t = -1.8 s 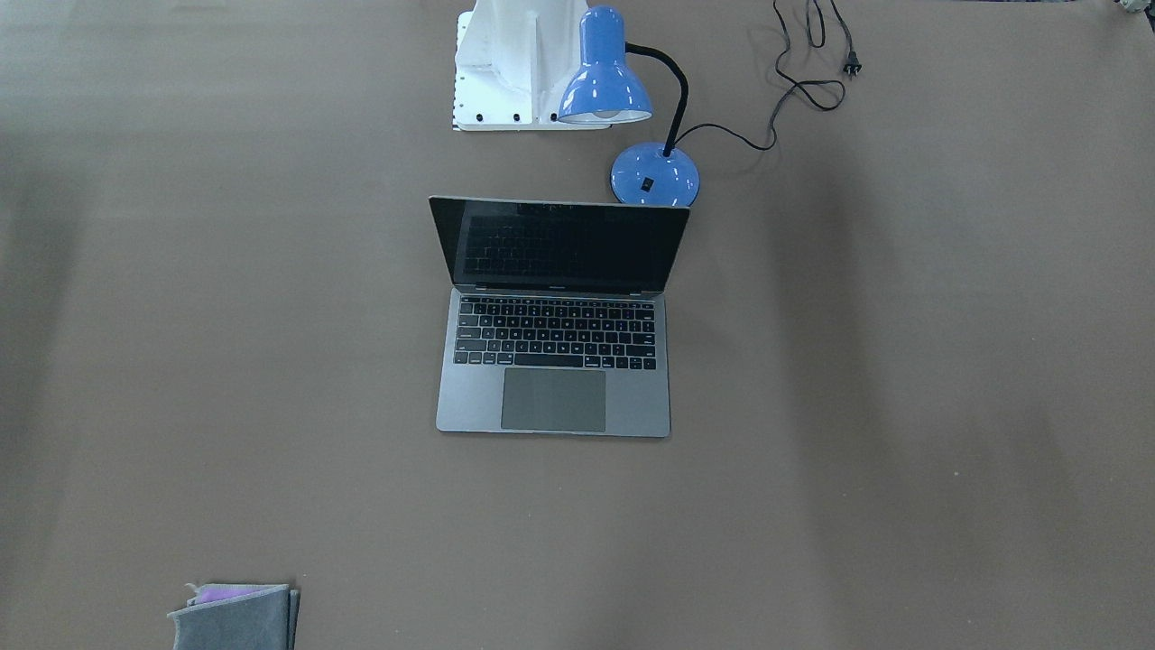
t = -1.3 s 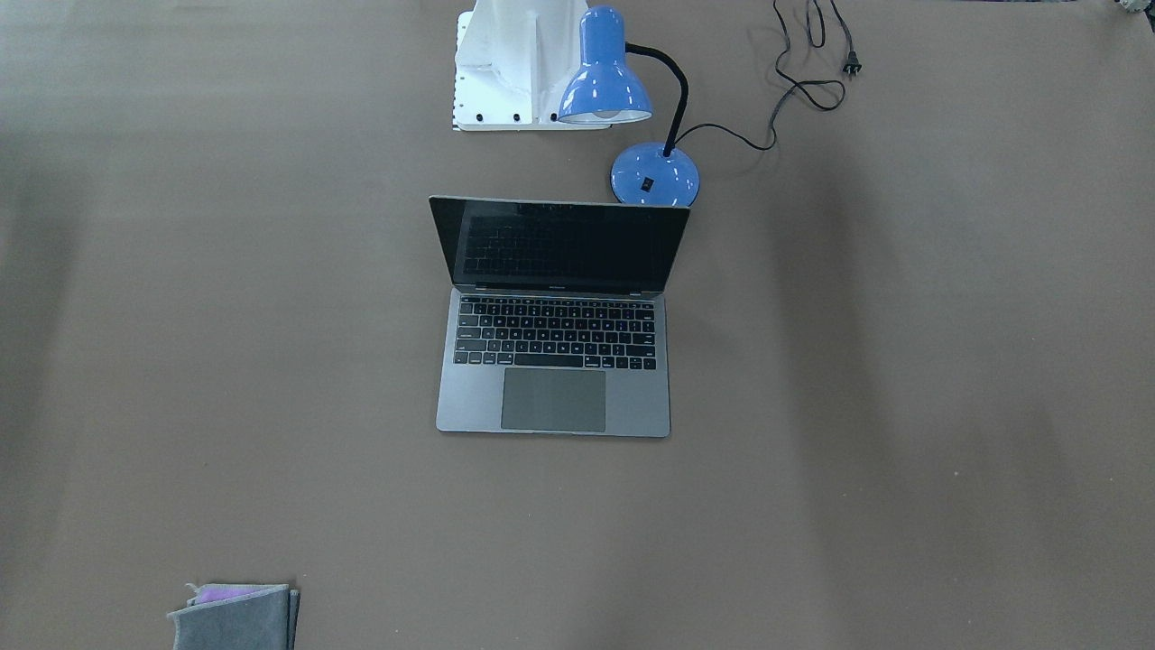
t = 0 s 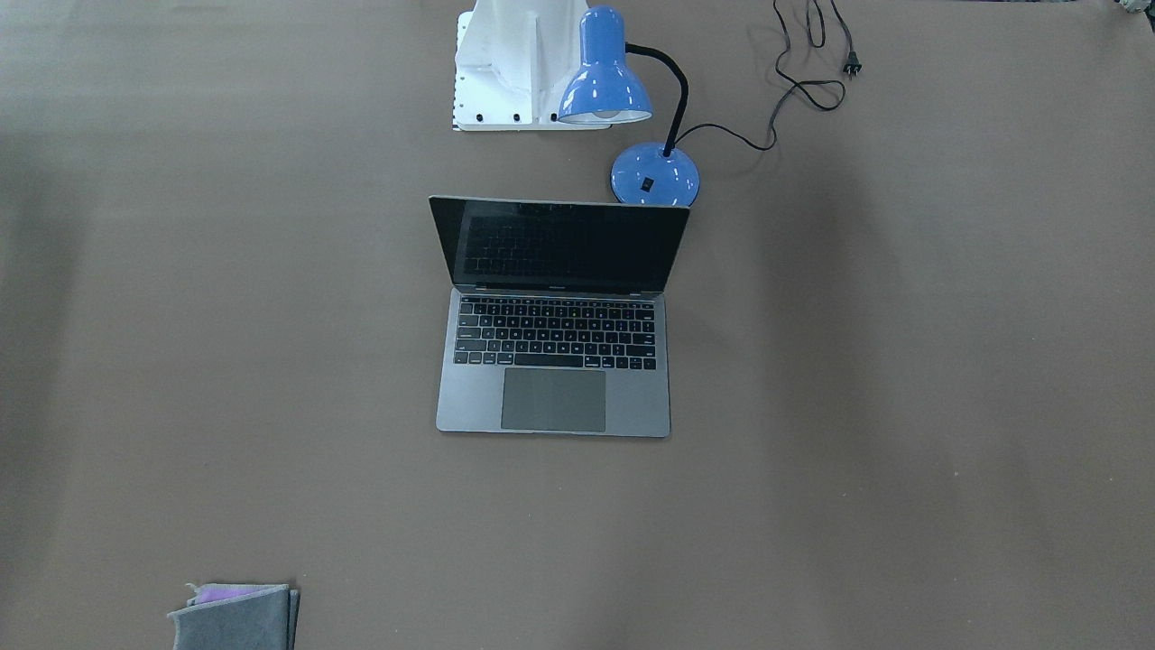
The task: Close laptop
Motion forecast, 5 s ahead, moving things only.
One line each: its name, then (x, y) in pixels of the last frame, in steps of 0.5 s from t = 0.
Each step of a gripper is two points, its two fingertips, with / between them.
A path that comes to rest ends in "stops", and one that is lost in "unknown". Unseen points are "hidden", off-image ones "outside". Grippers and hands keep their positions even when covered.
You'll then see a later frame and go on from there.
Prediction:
grey laptop: (558, 318) (558, 318) (558, 318) (558, 318) (558, 318) (558, 318) (558, 318) (557, 325) (557, 335) (556, 344) (555, 352)
robot's left gripper: outside outside (1133, 338)/(1067, 339) (939, 293)/(882, 295) (782, 235)/(774, 235) (703, 194)/(703, 194) (661, 174)/(661, 174) (640, 185)/(640, 185) (626, 209)/(626, 209) (618, 237)/(618, 237) (608, 327)/(608, 327)
robot's right gripper: outside outside (19, 302)/outside (224, 239)/(157, 249) (329, 154)/(308, 160) (391, 125)/(391, 125) (458, 116)/(458, 116) (495, 167)/(495, 167) (527, 205)/(527, 205) (535, 254)/(535, 254) (532, 296)/(532, 296)

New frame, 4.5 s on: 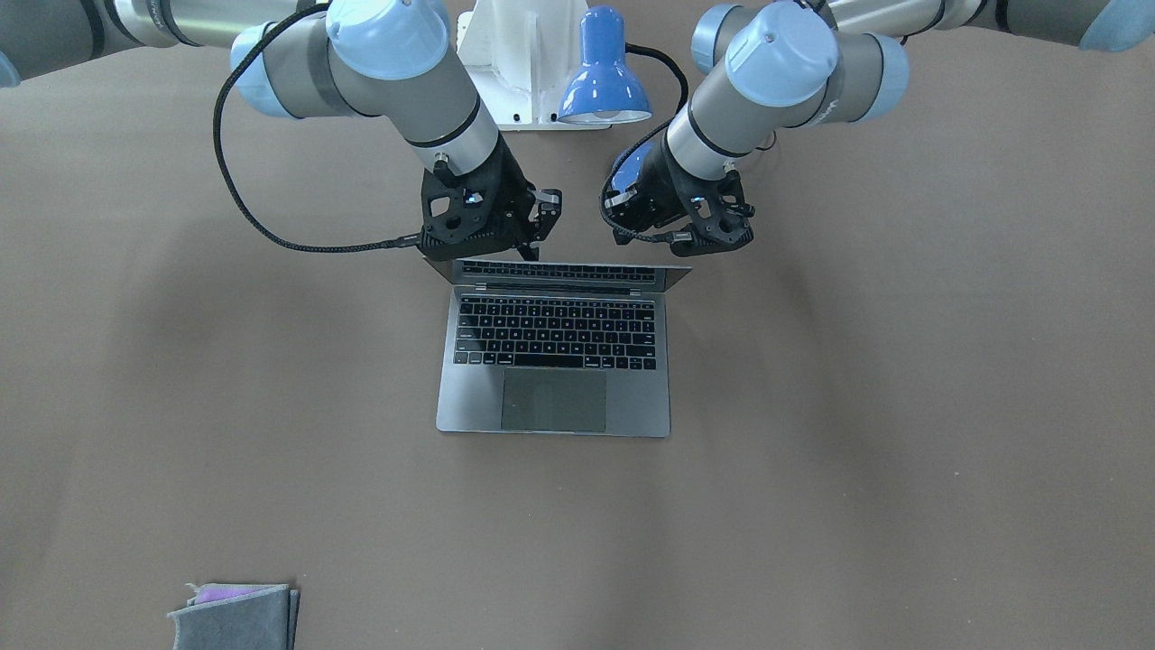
robot's left gripper: (617, 241)/(617, 241) (608, 332)/(608, 332) (608, 368)/(608, 368) (609, 384)/(609, 384) (618, 397)/(618, 397) (618, 397)/(618, 397) (615, 396)/(615, 396) (604, 387)/(603, 388) (726, 377)/(688, 385) (973, 328)/(900, 331) (1132, 290)/(1058, 294)
robot's right gripper: (534, 256)/(534, 256) (533, 299)/(533, 299) (542, 373)/(542, 373) (542, 386)/(542, 386) (551, 385)/(551, 385) (551, 388)/(551, 388) (553, 388)/(553, 388) (505, 386)/(502, 386) (317, 380)/(272, 384) (108, 359)/(42, 374) outside

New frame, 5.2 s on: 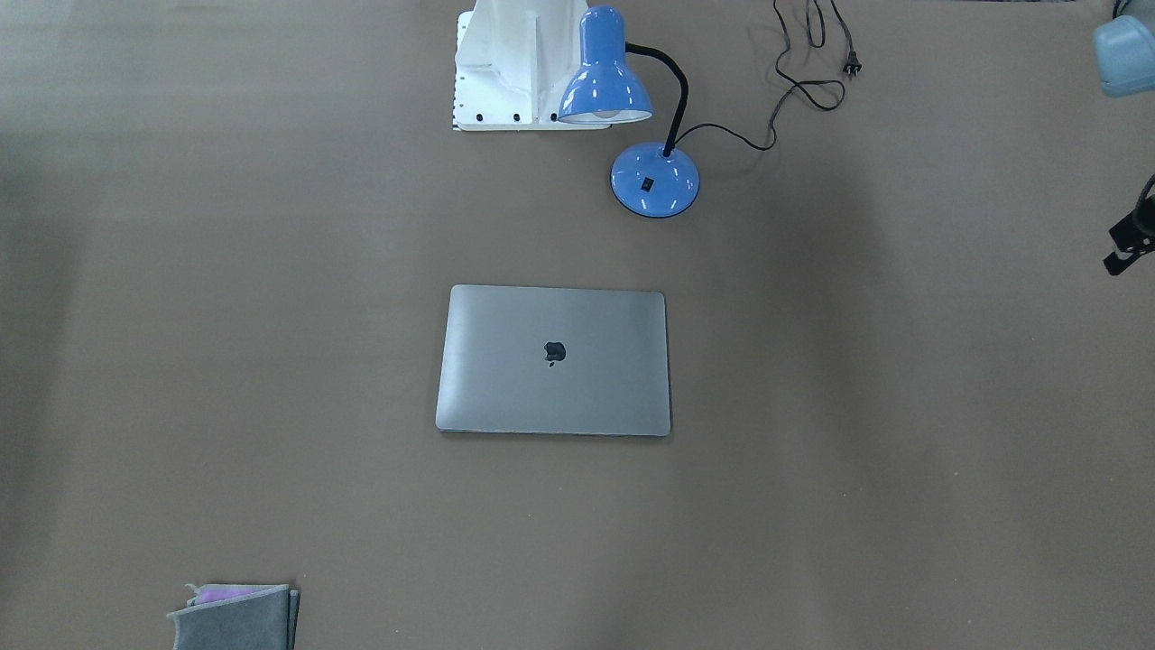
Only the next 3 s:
robot's left gripper: outside/(1108, 273) outside outside outside stops

